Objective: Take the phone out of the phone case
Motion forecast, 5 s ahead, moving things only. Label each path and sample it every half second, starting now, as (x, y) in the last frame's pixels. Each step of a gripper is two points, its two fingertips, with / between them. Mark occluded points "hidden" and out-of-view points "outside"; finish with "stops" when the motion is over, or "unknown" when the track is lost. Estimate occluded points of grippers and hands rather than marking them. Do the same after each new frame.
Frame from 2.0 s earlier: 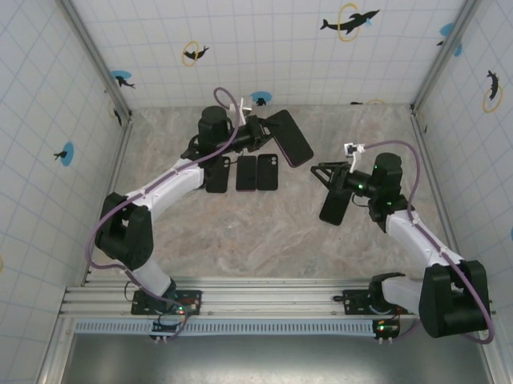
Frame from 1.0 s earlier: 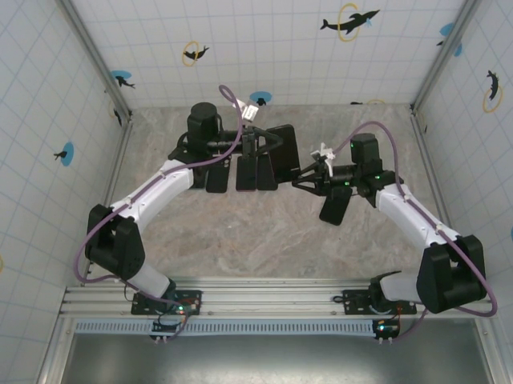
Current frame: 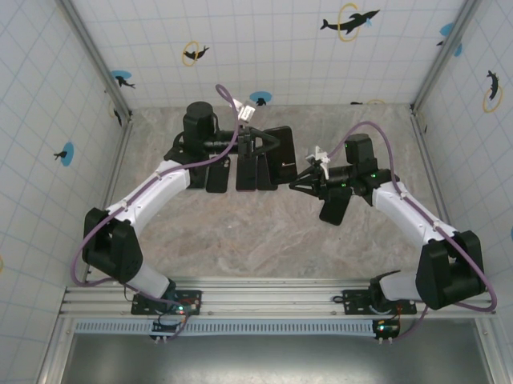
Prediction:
pink-edged black phone: (281, 155) (280, 156) (279, 161) (280, 161) (280, 161) (280, 161) (279, 160) (280, 161) (285, 168) (285, 156) (286, 147)
black phone case: (281, 155) (280, 156) (279, 161) (280, 161) (280, 161) (280, 161) (279, 160) (280, 161) (285, 168) (285, 156) (286, 147)
robot's left gripper: (280, 143)/(280, 144) (279, 144)/(279, 145) (278, 148)/(278, 149) (279, 148)/(279, 149) (279, 148)/(279, 149) (279, 149)/(280, 150) (279, 150)/(279, 151) (281, 150)/(281, 150) (285, 154)/(285, 154) (281, 138)/(282, 138) (281, 132)/(281, 131)
robot's right gripper: (289, 186)/(289, 182) (288, 187)/(288, 183) (287, 187)/(287, 183) (287, 189)/(286, 185) (285, 192)/(284, 188) (285, 191)/(285, 189) (284, 190)/(284, 187) (289, 179)/(289, 177) (292, 161)/(295, 155) (310, 165)/(317, 159) (310, 161)/(315, 157)

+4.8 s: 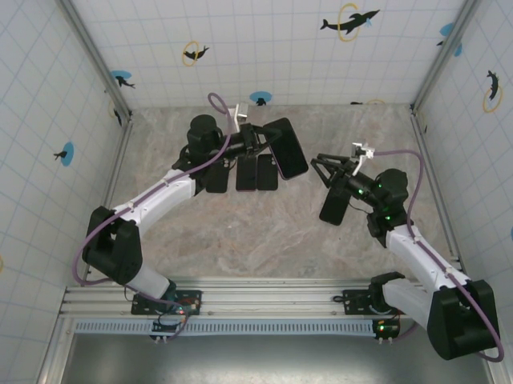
pink-edged black phone: (285, 149) (286, 146) (288, 146) (287, 145) (287, 146) (288, 145) (288, 144) (291, 146) (291, 151) (295, 148) (300, 145)
black phone case: (285, 149) (286, 146) (288, 146) (287, 145) (287, 146) (288, 145) (288, 144) (291, 146) (291, 151) (295, 149) (300, 146)
robot's left gripper: (281, 135)/(281, 134) (281, 131)/(281, 130) (282, 131)/(282, 130) (282, 131)/(282, 130) (282, 133)/(282, 132) (282, 132)/(282, 131) (284, 130)/(284, 129) (285, 131)/(286, 130) (282, 140)/(284, 133) (274, 150)/(278, 139) (294, 166)/(297, 154)
robot's right gripper: (312, 160)/(318, 156) (306, 163)/(310, 159) (315, 159)/(318, 156) (310, 161)/(312, 159) (313, 158)/(315, 156) (309, 161)/(312, 159) (304, 161)/(305, 160) (304, 158)/(304, 158) (304, 163)/(304, 163) (307, 159)/(307, 159) (309, 155)/(309, 156)

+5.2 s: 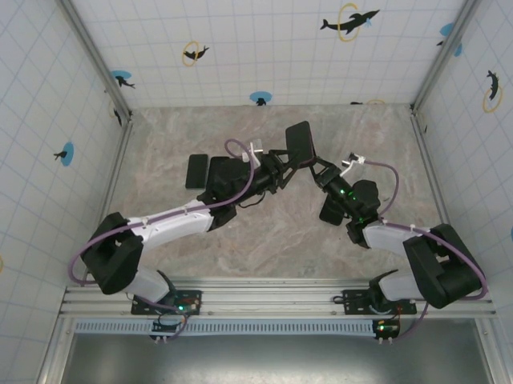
pink-edged black phone: (301, 144) (302, 142) (303, 142) (304, 139) (306, 138) (308, 138) (314, 136) (311, 140) (295, 162) (295, 174) (296, 173)
black phone case: (301, 145) (302, 143) (303, 142) (305, 141) (306, 140) (308, 143) (307, 142) (313, 148) (327, 165) (325, 173) (322, 175)
robot's left gripper: (298, 164)/(300, 152) (305, 169)/(306, 157) (305, 165)/(305, 154) (301, 158)/(301, 148) (304, 147)/(304, 146) (307, 148)/(307, 146) (308, 148)/(308, 147) (314, 150)/(314, 148) (295, 172)/(295, 170) (294, 179)/(295, 178) (295, 179)/(295, 178)
robot's right gripper: (308, 155)/(308, 156) (309, 154)/(309, 155) (309, 154)/(310, 154) (311, 154)/(311, 155) (312, 152)/(312, 153) (315, 157)/(316, 157) (313, 156)/(314, 157) (317, 157)/(318, 158) (334, 177)/(335, 178) (329, 183)/(330, 184) (326, 181)/(327, 182)

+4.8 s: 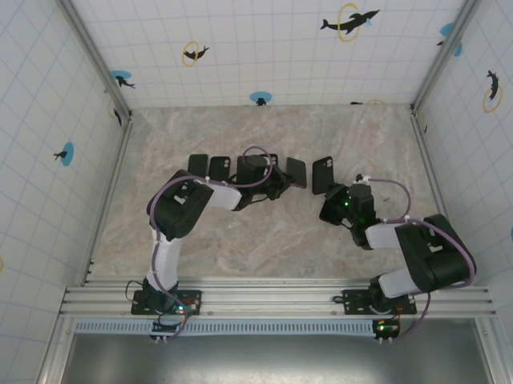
robot's left gripper: (295, 180)/(295, 178) (295, 179)/(296, 177) (290, 188)/(293, 182) (289, 187)/(295, 179) (289, 186)/(296, 178) (288, 186)/(297, 177) (287, 185)/(298, 175) (286, 180)/(299, 171) (281, 166)/(298, 157) (268, 169)/(287, 162) (267, 170)/(286, 163)
robot's right gripper: (328, 183)/(328, 184) (324, 182)/(324, 183) (321, 180)/(322, 181) (319, 182)/(323, 186) (319, 183)/(326, 187) (319, 182)/(328, 186) (323, 181)/(334, 187) (331, 176)/(347, 185) (334, 195)/(358, 208) (328, 197)/(353, 206) (328, 197)/(353, 205)

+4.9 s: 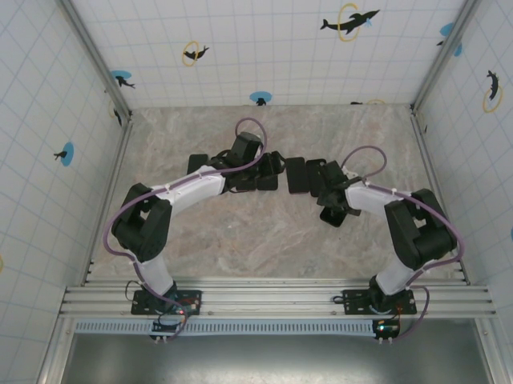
black phone in dark case: (338, 206) (341, 209) (344, 211) (345, 211) (347, 212) (345, 214) (337, 207) (332, 199) (329, 197) (327, 194) (322, 176)
robot's left gripper: (267, 170)/(286, 163) (268, 170)/(287, 163) (269, 171)/(288, 164) (269, 171)/(288, 164) (269, 170)/(287, 163) (270, 171)/(288, 164) (286, 173)/(302, 167) (313, 173)/(326, 170) (321, 179)/(327, 178) (323, 179)/(325, 178) (313, 153)/(315, 152)
robot's right gripper: (327, 198)/(352, 205) (332, 201)/(355, 211) (339, 199)/(358, 211) (336, 205)/(357, 216) (338, 205)/(355, 215) (340, 205)/(358, 215) (328, 202)/(346, 208) (318, 192)/(335, 194) (316, 192)/(333, 193) (315, 191)/(332, 192) (316, 186)/(336, 185)

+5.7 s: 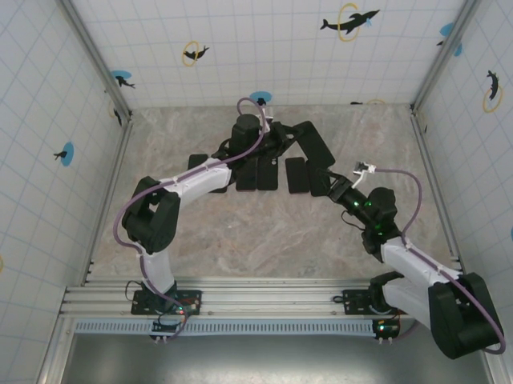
black phone in dark case: (313, 146) (315, 141) (317, 137) (316, 134) (314, 135) (306, 143) (296, 155) (293, 160) (291, 165) stops
robot's left gripper: (301, 133)/(302, 132) (303, 126)/(303, 125) (304, 122)/(304, 121) (303, 122)/(303, 120) (300, 122)/(300, 120) (291, 124)/(292, 123) (289, 139)/(289, 139) (287, 146)/(287, 147) stops
robot's right gripper: (317, 170)/(321, 172) (319, 161)/(320, 163) (320, 159)/(320, 159) (320, 157)/(321, 157) (318, 160)/(319, 159) (318, 170)/(326, 166) (308, 187)/(313, 177) (299, 193)/(301, 184) (295, 196)/(295, 190) (294, 195)/(295, 192) (292, 192)/(293, 188)

